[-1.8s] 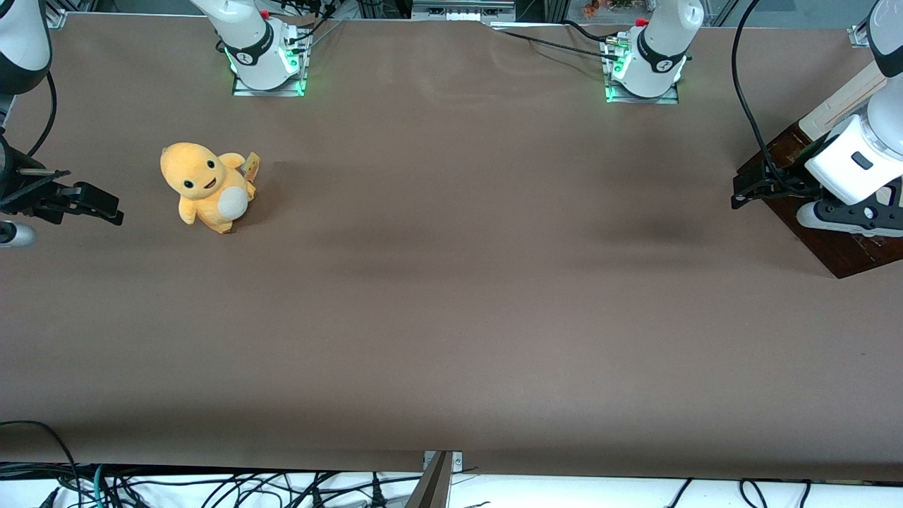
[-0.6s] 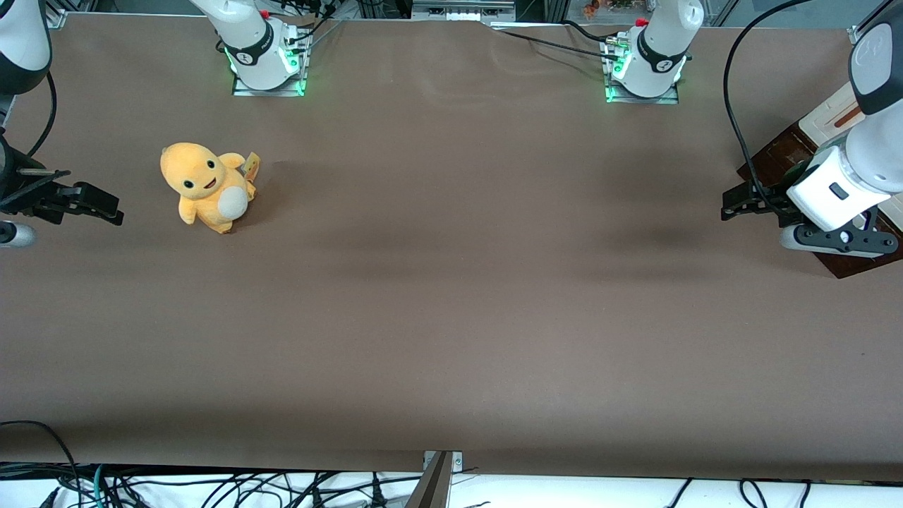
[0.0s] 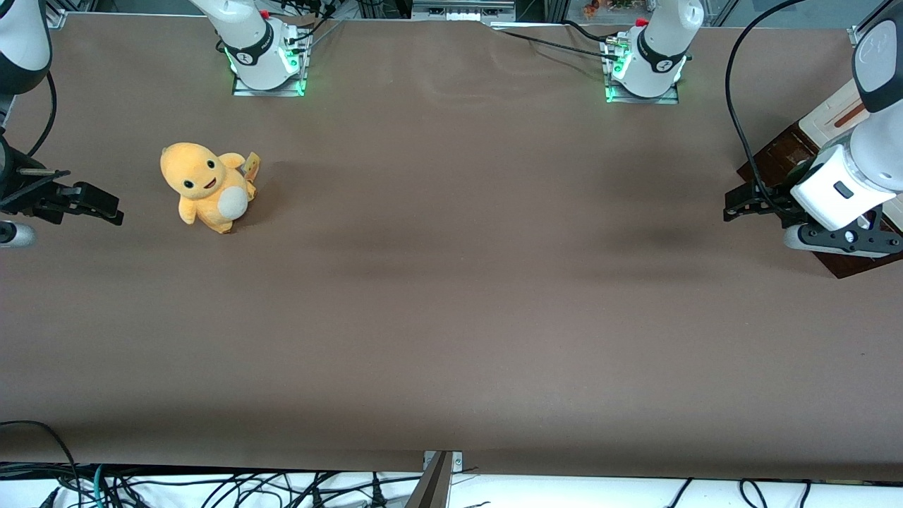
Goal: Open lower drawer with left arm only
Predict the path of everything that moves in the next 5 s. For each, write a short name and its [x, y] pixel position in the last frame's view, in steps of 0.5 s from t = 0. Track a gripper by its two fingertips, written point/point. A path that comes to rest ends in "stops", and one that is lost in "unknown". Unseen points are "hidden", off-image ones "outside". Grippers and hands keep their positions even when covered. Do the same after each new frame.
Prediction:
gripper: [727, 217]/[781, 222] [777, 225]/[843, 225] [802, 242]/[864, 238] [793, 226]/[842, 210] [796, 215]/[838, 197] [790, 208]/[823, 190] [805, 199]/[829, 185] [807, 196]/[826, 185] [809, 198]/[824, 189] [812, 198]/[824, 190] [818, 196]/[824, 192]

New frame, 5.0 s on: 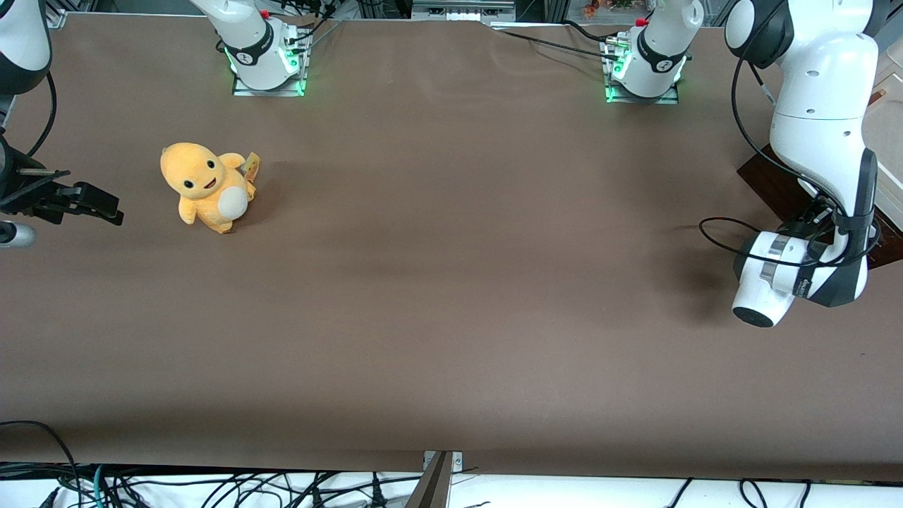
lower wooden drawer with white handle: [866, 185] [860, 190] [850, 197] [841, 203] stops
gripper: [818, 196]/[824, 192] [808, 204]/[814, 201] [796, 214]/[803, 210] [787, 220]/[793, 216] [778, 228]/[799, 215] [769, 237]/[805, 219] [738, 247]/[783, 227] [723, 244]/[777, 225] [717, 235]/[774, 232] [736, 208]/[791, 212] [728, 192]/[784, 197]

